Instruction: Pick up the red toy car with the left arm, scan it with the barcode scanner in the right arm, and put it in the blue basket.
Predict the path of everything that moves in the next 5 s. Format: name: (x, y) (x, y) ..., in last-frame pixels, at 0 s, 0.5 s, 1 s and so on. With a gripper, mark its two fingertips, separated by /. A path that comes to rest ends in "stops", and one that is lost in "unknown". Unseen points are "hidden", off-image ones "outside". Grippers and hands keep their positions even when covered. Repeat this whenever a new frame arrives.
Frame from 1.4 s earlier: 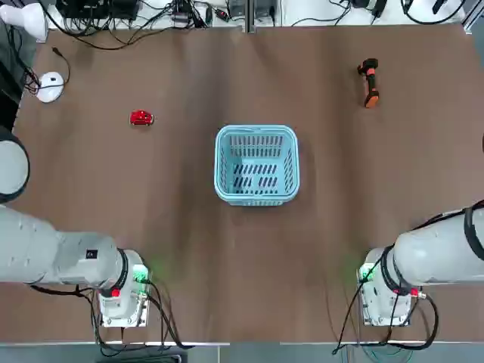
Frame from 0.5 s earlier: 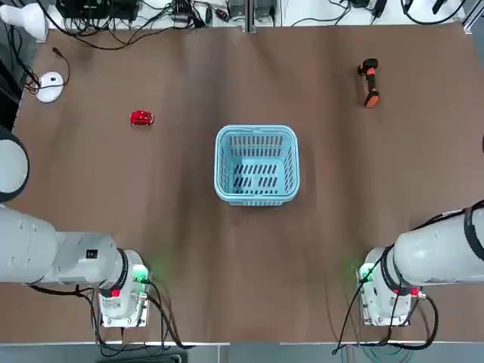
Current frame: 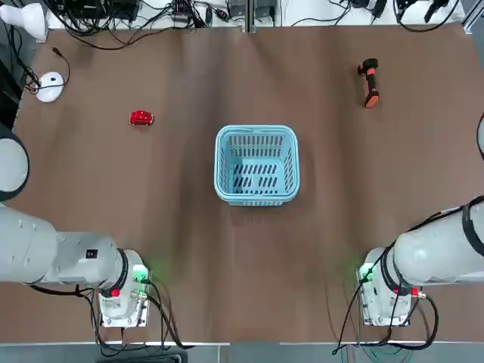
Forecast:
red toy car: (141, 118) (141, 118) (141, 118) (141, 118) (141, 118) (141, 118) (141, 119) (148, 101) (162, 88) (194, 77) (220, 72)
black and orange barcode scanner: (370, 82) (370, 82) (370, 82) (370, 82) (370, 82) (370, 82) (370, 82) (370, 82) (370, 85) (358, 77) (338, 70)
left gripper: outside outside outside (123, 117)/(131, 96) (131, 125)/(138, 105) (136, 131)/(143, 110) (138, 125)/(141, 113) (144, 107)/(148, 95) (158, 93)/(161, 82) (189, 82)/(192, 71) (216, 77)/(218, 67)
right gripper: (399, 21)/(427, 21) (386, 35)/(412, 37) (374, 49)/(397, 53) (364, 62)/(385, 66) (362, 71)/(381, 74) (360, 79)/(377, 80) (365, 80)/(374, 82) (365, 81)/(374, 82) (365, 83)/(374, 85) (353, 75)/(362, 77) (333, 68)/(341, 71)

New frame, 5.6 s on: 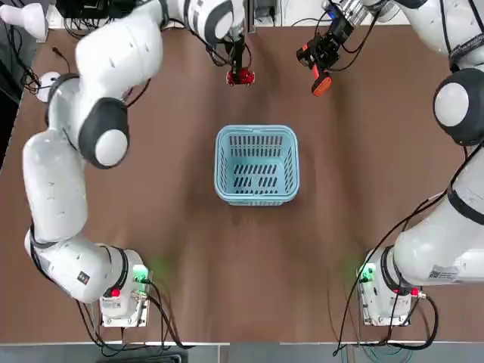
red toy car: (240, 77) (245, 76) (250, 76) (250, 75) (252, 75) (253, 81) (258, 114) (259, 155) (258, 169) stops
black and orange barcode scanner: (316, 66) (310, 67) (289, 78) (291, 79) (296, 85) (322, 69) (370, 42) (388, 37) (379, 55) (374, 74) (370, 87)
left gripper: (237, 82)/(238, 72) (241, 80)/(243, 70) (247, 80)/(249, 70) (247, 79)/(249, 70) (249, 79)/(250, 70) (250, 85)/(251, 75) (254, 119)/(256, 109) (255, 160)/(258, 150) (253, 173)/(257, 163) (254, 175)/(259, 166) (255, 176)/(260, 167)
right gripper: (311, 64)/(320, 69) (305, 67)/(314, 69) (284, 78)/(293, 78) (287, 79)/(296, 79) (291, 85)/(300, 85) (318, 68)/(327, 69) (365, 40)/(374, 42) (383, 35)/(393, 37) (375, 54)/(384, 55) (370, 73)/(379, 74) (366, 86)/(375, 86)

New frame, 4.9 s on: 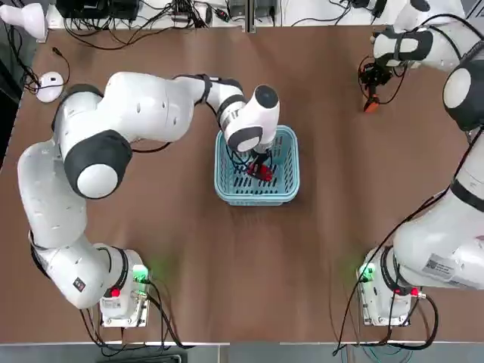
left gripper: (255, 175)/(259, 166) (257, 179)/(262, 170) (256, 178)/(262, 170) (256, 178)/(262, 170) (256, 178)/(262, 170) (255, 179)/(263, 169) (253, 180)/(266, 168) (253, 180)/(267, 168) (254, 175)/(267, 163) (243, 150)/(253, 137) (208, 104)/(224, 87)
right gripper: (366, 85)/(375, 86) (366, 86)/(375, 87) (362, 82)/(380, 83) (377, 42)/(399, 44) (395, 21)/(420, 21) (397, 3)/(426, 5) outside outside (413, 2)/(444, 1) (419, 3)/(450, 3) (421, 4)/(453, 4)

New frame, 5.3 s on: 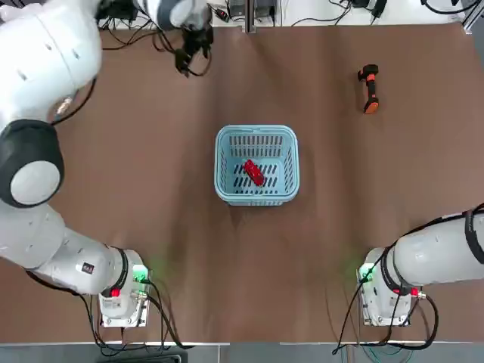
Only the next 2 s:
left gripper: (187, 76)/(206, 57) (143, 38)/(167, 23) outside outside outside

